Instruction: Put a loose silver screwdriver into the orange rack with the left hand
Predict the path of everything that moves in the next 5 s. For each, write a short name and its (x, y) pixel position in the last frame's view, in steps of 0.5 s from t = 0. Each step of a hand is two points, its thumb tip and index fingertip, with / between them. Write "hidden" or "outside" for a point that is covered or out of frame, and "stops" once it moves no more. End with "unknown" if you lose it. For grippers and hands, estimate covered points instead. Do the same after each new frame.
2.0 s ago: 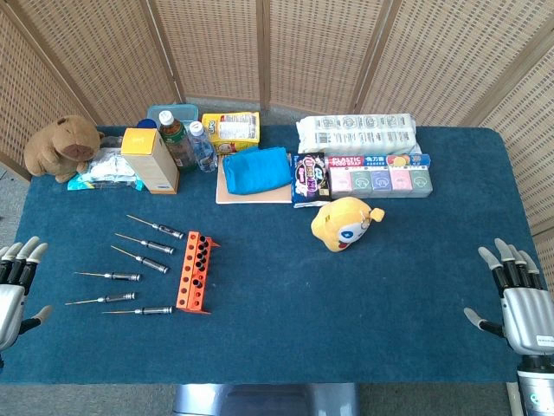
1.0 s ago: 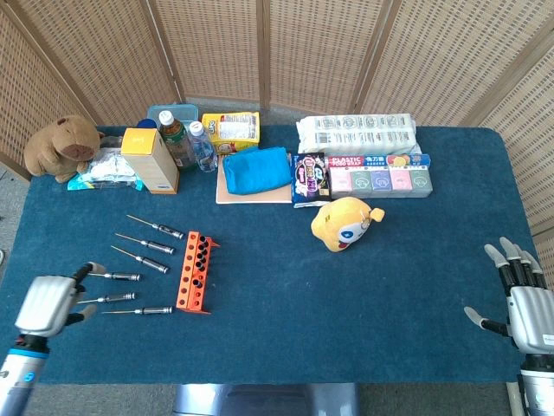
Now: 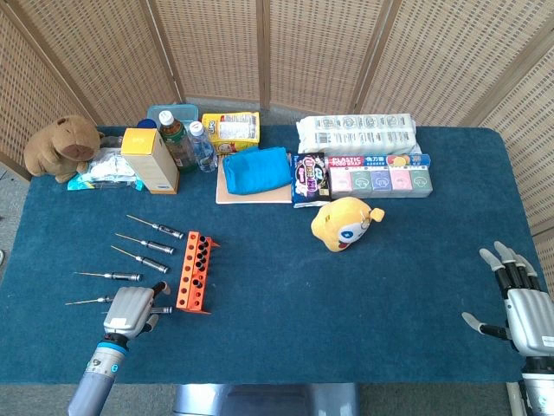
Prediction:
silver and black screwdriver: (143, 310) (143, 310) (143, 310) (143, 310) (143, 310) (143, 310) (144, 306) (138, 302) (154, 296) (147, 294) (134, 302)
silver and black screwdriver: (106, 299) (106, 299) (106, 299) (106, 299) (106, 299) (106, 299) (106, 295) (105, 293) (106, 287) stops
left robot hand: (157, 316)/(168, 292) (159, 319)/(171, 295) (159, 318)/(170, 297) (160, 317)/(169, 301) (161, 317)/(170, 302) (161, 315)/(169, 305) (160, 315)/(168, 306) (148, 309)/(156, 301) (146, 302)/(154, 291) (135, 302)/(142, 291) (120, 311)/(129, 302)

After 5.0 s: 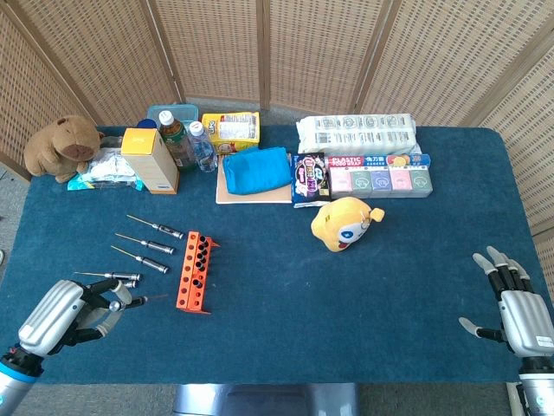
silver and black screwdriver: (134, 302) (137, 307) (141, 303) (144, 300) (150, 299) (149, 299) (154, 302) (158, 301) (161, 298) (172, 297) (175, 298)
left robot hand: (120, 311)/(129, 302) (120, 315)/(131, 305) (125, 309)/(133, 300) (127, 307)/(137, 297) (134, 307)/(144, 297) (134, 307)/(144, 297) (140, 307)/(150, 298) (143, 307)/(153, 297) (146, 302)/(156, 293) (159, 300)/(169, 291) (163, 300)/(174, 290)
right robot hand: (461, 319)/(474, 255) (461, 319)/(475, 255) (461, 319)/(476, 255) (461, 318)/(476, 254) (462, 317)/(478, 253) (464, 317)/(480, 253) (465, 316)/(482, 252) stops

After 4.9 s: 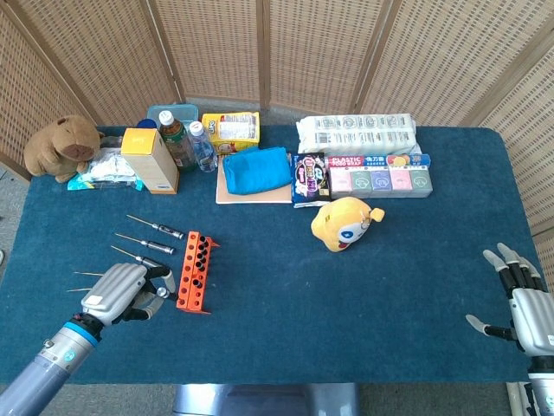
left robot hand: (162, 299)/(172, 290) (167, 303)/(180, 288) (161, 300)/(176, 274) (155, 301)/(173, 272) (155, 308)/(174, 281) (161, 314)/(181, 288) (164, 314)/(184, 288) (153, 308)/(172, 281) (154, 315)/(176, 289) stops

